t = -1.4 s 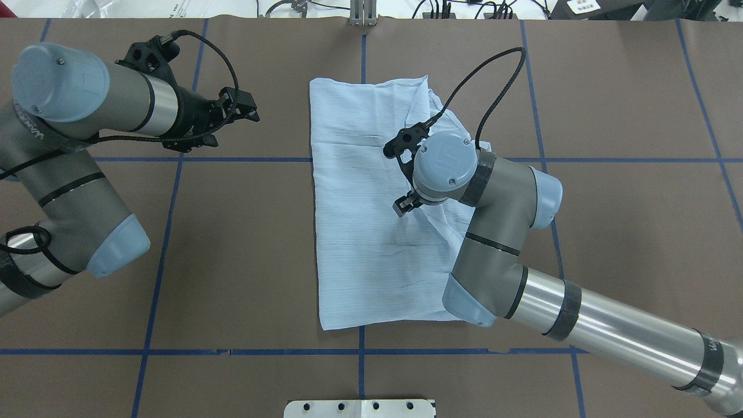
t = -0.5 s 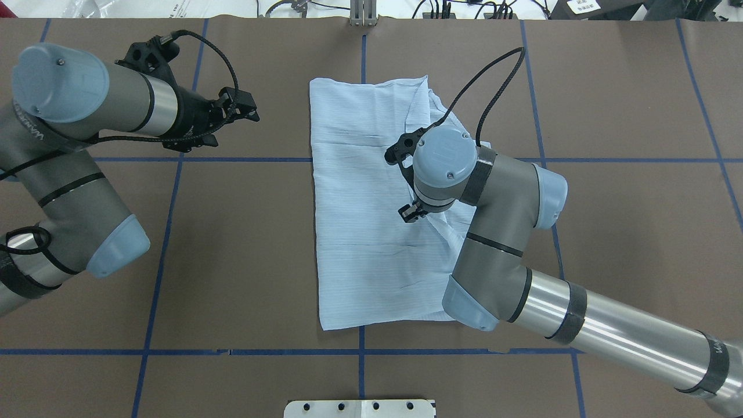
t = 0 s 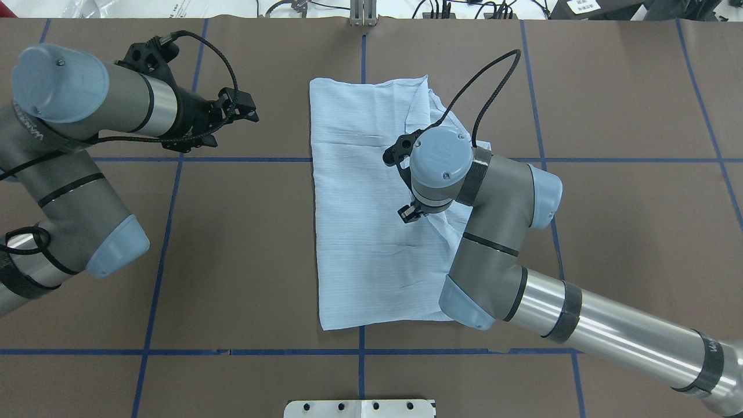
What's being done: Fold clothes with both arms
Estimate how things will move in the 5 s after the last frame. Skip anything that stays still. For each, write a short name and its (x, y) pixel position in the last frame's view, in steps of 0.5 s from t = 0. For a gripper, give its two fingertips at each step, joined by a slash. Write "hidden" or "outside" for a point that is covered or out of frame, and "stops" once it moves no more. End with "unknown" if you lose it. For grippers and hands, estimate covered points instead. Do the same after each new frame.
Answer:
robot's left gripper: (217, 140)/(255, 117) (217, 140)/(255, 117) (217, 140)/(255, 117) (218, 139)/(256, 117) (221, 138)/(259, 115) (221, 138)/(259, 115) (227, 144)/(264, 122) (259, 190)/(296, 165) (282, 229)/(318, 202) (296, 276)/(332, 247) (309, 307)/(345, 277)
robot's right gripper: (424, 212)/(435, 205) (423, 216)/(433, 209) (426, 215)/(430, 212) (435, 210)/(435, 210) (488, 209)/(489, 209) (493, 210)/(511, 201) (472, 200)/(512, 184) (467, 203)/(510, 192) (466, 203)/(511, 196) (465, 204)/(511, 199) (458, 209)/(505, 205)

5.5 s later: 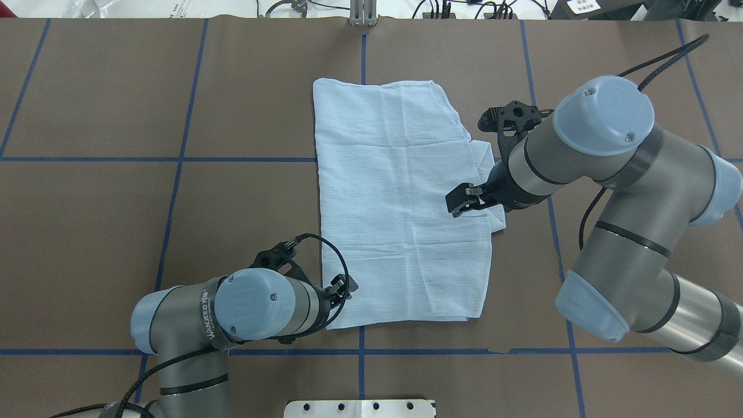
robot's left gripper: (310, 323)/(346, 294) (311, 324)/(345, 297) (315, 322)/(343, 300) (319, 328)/(347, 306) (321, 328)/(345, 310) (323, 326)/(343, 311) (324, 325)/(341, 312) (337, 319)/(337, 319) stops
robot's right gripper: (455, 212)/(502, 207) (455, 213)/(501, 208) (454, 213)/(501, 208) (455, 211)/(502, 207) (456, 211)/(503, 206) (457, 211)/(504, 207) (459, 211)/(506, 207) (459, 211)/(506, 207) (447, 224)/(494, 229) (427, 261)/(471, 279) (431, 279)/(473, 301)

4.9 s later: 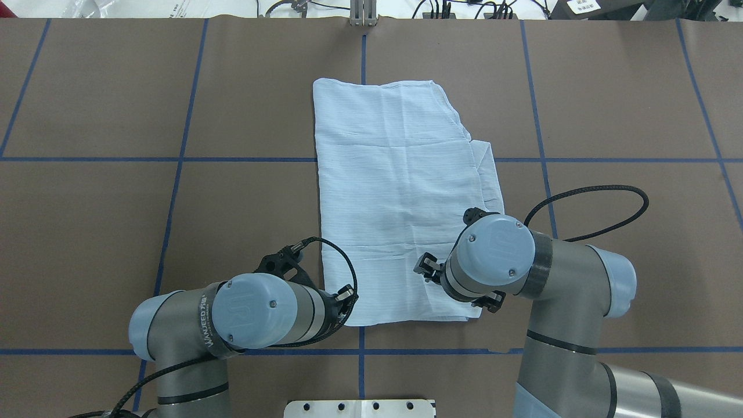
light blue shirt: (403, 206) (403, 206) (403, 206) (403, 206) (403, 206) (403, 206) (403, 206) (403, 206) (403, 206) (401, 227) (399, 248)
robot's left gripper: (339, 315)/(339, 315) (339, 316)/(339, 316) (340, 317)/(340, 316) (339, 317)/(339, 317) (338, 317)/(339, 317) (338, 317)/(338, 317) (338, 317)/(338, 317) (337, 317)/(337, 317) (338, 317)/(338, 317) (334, 318)/(335, 318) (324, 340)/(324, 340)
robot's right gripper: (430, 277)/(473, 299) (431, 288)/(473, 310) (434, 293)/(475, 315) (436, 297)/(477, 318) (439, 300)/(473, 318) (439, 302)/(472, 319) (445, 307)/(461, 316) (451, 311)/(454, 312) (451, 308)/(452, 309) (449, 311)/(450, 311) (452, 336)/(453, 337)

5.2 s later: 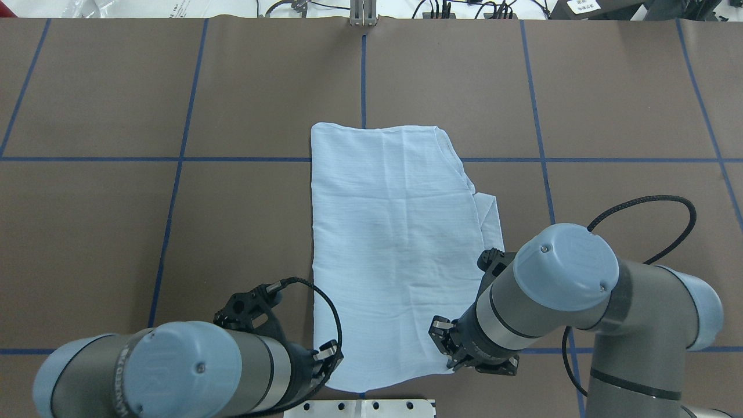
light blue shirt: (398, 258) (397, 254) (397, 249) (396, 245) (394, 237) (394, 232) stops
robot's left gripper: (323, 373)/(324, 373) (315, 413)/(315, 413) (303, 304)/(303, 304) (303, 208)/(303, 208) (304, 185)/(304, 185) (311, 164)/(312, 164) (308, 162)/(311, 161) (286, 166)/(319, 146) (270, 164)/(305, 142) (260, 165)/(295, 144) (259, 165)/(294, 144)
robot's right gripper: (452, 363)/(453, 363) (454, 370)/(455, 370) (456, 294)/(457, 295) (434, 224)/(435, 224) (428, 180)/(429, 180) (422, 172)/(423, 172) (418, 170)/(422, 172) (401, 158)/(432, 171) (386, 197)/(427, 209) (374, 223)/(417, 231) (374, 219)/(416, 221)

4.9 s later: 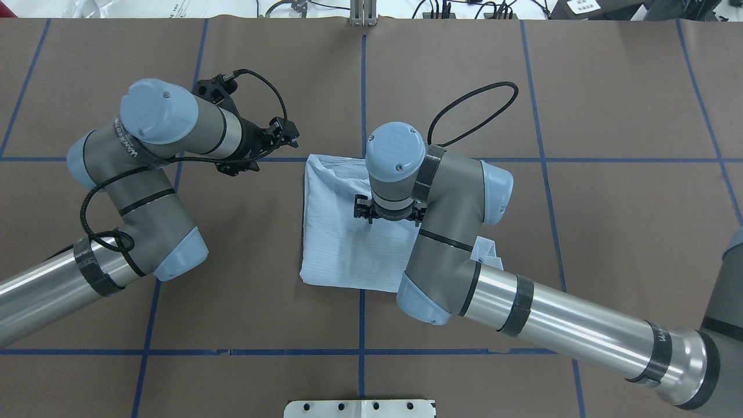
robot's left gripper: (259, 165)/(294, 144) (259, 166)/(294, 144) (260, 166)/(295, 144) (255, 163)/(291, 142) (171, 144)/(213, 132) outside/(45, 112) outside outside outside outside outside
robot's right gripper: (374, 219)/(416, 222) (387, 198)/(428, 197) (396, 170)/(436, 169) (403, 135)/(444, 133) (477, 87)/(521, 83) (604, 86)/(649, 76) (721, 129)/outside outside outside outside outside

